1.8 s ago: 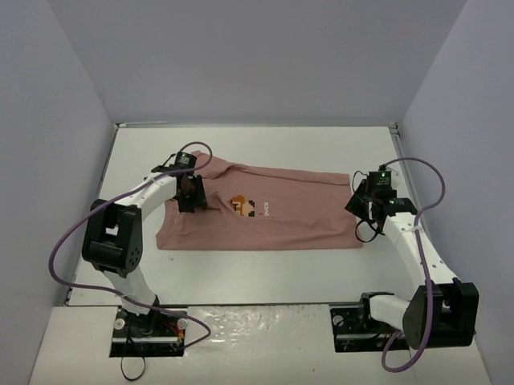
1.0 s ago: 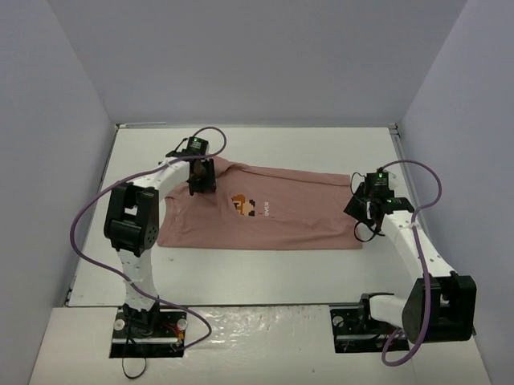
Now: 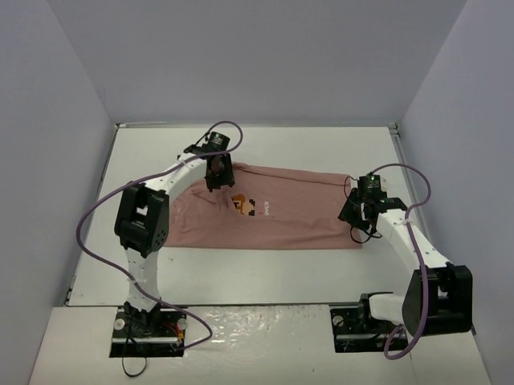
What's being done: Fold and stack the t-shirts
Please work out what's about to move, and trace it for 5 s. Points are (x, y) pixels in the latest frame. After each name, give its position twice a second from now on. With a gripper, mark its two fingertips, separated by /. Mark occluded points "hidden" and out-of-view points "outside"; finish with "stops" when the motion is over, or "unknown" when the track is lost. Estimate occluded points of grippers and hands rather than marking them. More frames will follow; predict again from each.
pink t-shirt: (259, 209) (259, 209) (259, 209) (259, 209) (259, 209) (257, 216) stops
left gripper: (219, 189)/(233, 186) (226, 191)/(234, 189) (227, 190)/(236, 189) (223, 185)/(239, 184) (191, 210)/(211, 207) (175, 235)/(196, 230) (172, 183)/(191, 177) (173, 179)/(188, 175) (177, 178)/(188, 175) (180, 173)/(187, 171) (181, 168)/(186, 167)
right gripper: (338, 218)/(352, 226) (338, 221)/(352, 229) (336, 223)/(350, 231) (332, 225)/(346, 233) (330, 230)/(344, 238) (335, 236)/(349, 247) (336, 204)/(350, 212) (331, 199)/(346, 206) (330, 206)/(345, 212) (330, 209)/(345, 215) (330, 200)/(345, 207)

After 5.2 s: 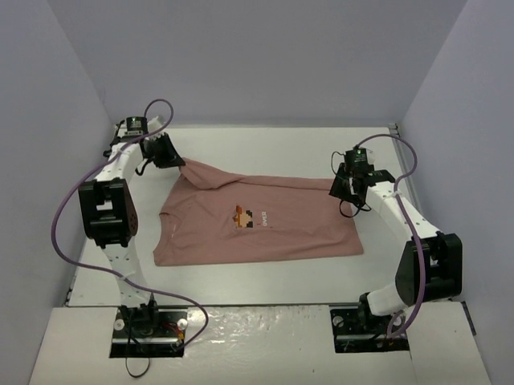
pink t-shirt: (256, 219) (256, 219) (256, 219) (256, 219) (256, 219) (257, 221) (258, 224) (258, 228) stops
left gripper: (181, 166)/(186, 164) (184, 170)/(187, 168) (185, 173)/(188, 172) (185, 174)/(188, 173) (186, 175)/(189, 173) (185, 179)/(188, 177) (183, 185)/(187, 183) (183, 200)/(187, 198) (185, 214)/(189, 211) (184, 216)/(188, 214) (181, 230)/(186, 227)
right gripper: (329, 194)/(345, 201) (334, 186)/(345, 194) (334, 184)/(342, 190) (335, 185)/(341, 190) (335, 185)/(340, 189) (338, 181)/(342, 184) (341, 176)/(345, 179) (344, 191)/(348, 195) (344, 199)/(348, 203) (345, 203)/(349, 207) (345, 211)/(350, 216)

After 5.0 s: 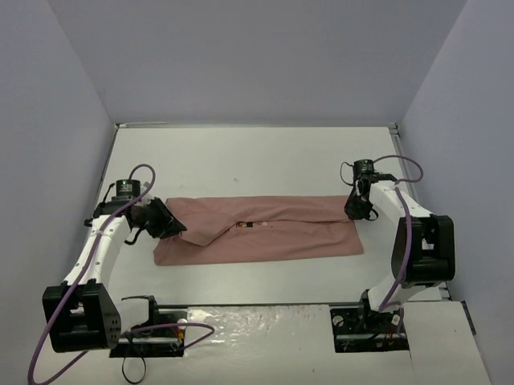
pink t-shirt: (258, 229) (258, 229) (257, 226) (258, 212) stops
left gripper: (183, 232)/(187, 229) (156, 202)/(169, 194) (173, 205)/(184, 200) (176, 188)/(188, 183) (218, 204)/(236, 205) (220, 227)/(225, 226) (197, 196)/(201, 194) (193, 197)/(198, 196) (208, 215)/(214, 214) (213, 208)/(220, 208) (212, 203)/(218, 203)
right gripper: (345, 212)/(350, 217) (337, 197)/(350, 204) (329, 197)/(342, 204) (332, 187)/(342, 192) (326, 180)/(342, 185) (329, 201)/(345, 207) (329, 203)/(345, 208) (328, 206)/(344, 211) (328, 210)/(344, 216) stops

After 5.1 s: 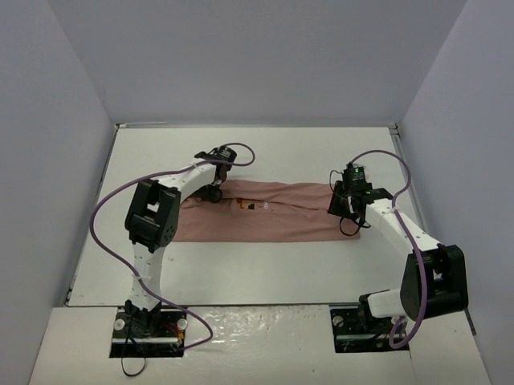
left gripper: (211, 202)/(218, 202) (211, 202)/(218, 202) (209, 202)/(218, 202) (209, 201)/(218, 201) (206, 200)/(214, 200) (201, 202)/(207, 201) (194, 210)/(201, 209) (182, 213)/(193, 212) (174, 213)/(186, 212) (184, 213)/(189, 213) (167, 211)/(183, 207)
right gripper: (328, 213)/(344, 218) (328, 213)/(344, 218) (328, 213)/(344, 219) (328, 214)/(344, 219) (328, 214)/(344, 220) (328, 214)/(344, 220) (329, 213)/(345, 218) (329, 209)/(345, 214) (329, 207)/(345, 213) (329, 207)/(345, 213) (330, 199)/(346, 205)

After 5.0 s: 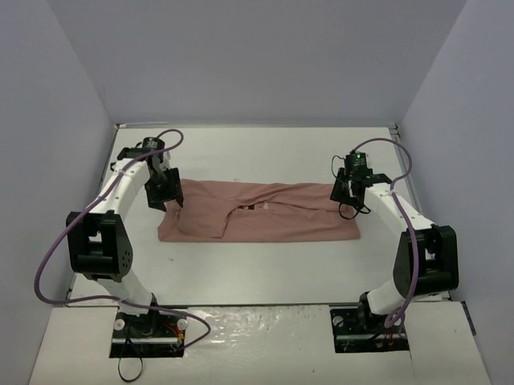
pink t-shirt: (258, 212) (258, 212) (258, 212) (258, 212) (260, 212) (260, 211) (260, 209) (261, 204) (262, 198) stops
left gripper: (165, 211)/(182, 207) (173, 197)/(188, 193) (179, 199)/(193, 195) (185, 200)/(197, 197) (187, 200)/(195, 197) (191, 196)/(201, 193) (195, 191)/(209, 187) (189, 184)/(206, 179) (180, 180)/(200, 176) (179, 200)/(194, 198) (183, 193)/(187, 191)
right gripper: (330, 199)/(346, 205) (333, 198)/(346, 204) (337, 204)/(346, 209) (341, 208)/(346, 212) (349, 206)/(354, 210) (343, 202)/(350, 207) (333, 197)/(344, 203) (329, 192)/(343, 198) (327, 190)/(343, 195) (326, 197)/(341, 202) (326, 198)/(341, 203)

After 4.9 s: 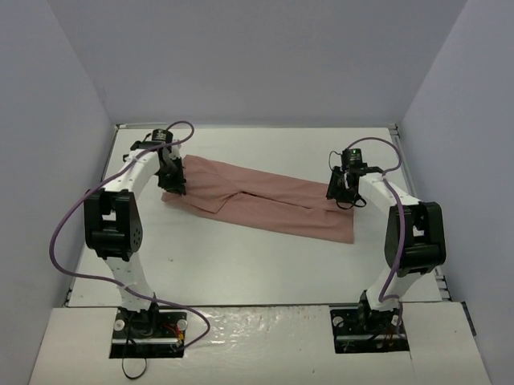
pink t-shirt: (261, 199) (260, 199) (258, 200) (249, 201) (246, 203) (242, 206) (244, 216) (245, 217) (244, 213) (241, 197) (240, 194)
left gripper: (181, 195)/(186, 193) (189, 182)/(198, 179) (197, 184)/(206, 179) (187, 194)/(199, 189) (192, 179)/(208, 173) (205, 162)/(221, 158) (226, 158)/(244, 158) (198, 181)/(218, 178) (216, 226)/(236, 223) (210, 203)/(231, 201) (200, 246)/(222, 243)
right gripper: (326, 198)/(341, 203) (326, 198)/(341, 203) (326, 199)/(341, 203) (327, 198)/(342, 203) (314, 206)/(326, 214) (283, 236)/(285, 253) (261, 236)/(262, 254) (274, 211)/(276, 228) (264, 212)/(267, 229) (268, 192)/(269, 209) (265, 220)/(265, 238)

